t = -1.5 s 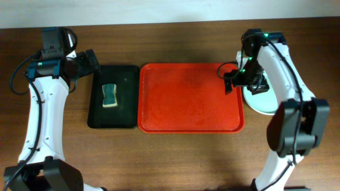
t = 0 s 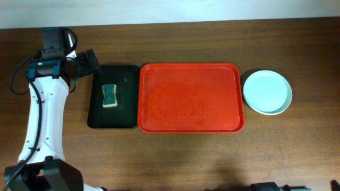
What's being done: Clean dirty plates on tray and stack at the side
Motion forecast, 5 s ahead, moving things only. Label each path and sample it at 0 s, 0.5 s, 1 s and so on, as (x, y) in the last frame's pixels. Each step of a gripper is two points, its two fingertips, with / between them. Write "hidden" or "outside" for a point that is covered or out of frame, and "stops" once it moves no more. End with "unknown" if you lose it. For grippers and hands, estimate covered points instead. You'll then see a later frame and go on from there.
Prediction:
robot's left gripper: (66, 72)/(93, 62) (66, 73)/(93, 62) (66, 73)/(93, 62) (66, 73)/(93, 62) (66, 73)/(93, 62) (67, 73)/(93, 62) (66, 72)/(93, 62) (37, 69)/(72, 55) (61, 131)/(91, 119) (66, 123)/(95, 115) (70, 116)/(99, 112)
robot's right gripper: (286, 181)/(331, 177) (281, 123)/(327, 119) (248, 110)/(283, 103) (233, 116)/(261, 110) (231, 118)/(259, 112) stops

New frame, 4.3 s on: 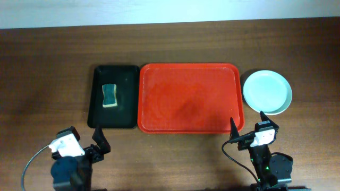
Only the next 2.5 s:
robot's left gripper: (69, 138)/(97, 126) (60, 116)/(91, 111) (82, 124)/(109, 119) (84, 122)/(114, 120) stops

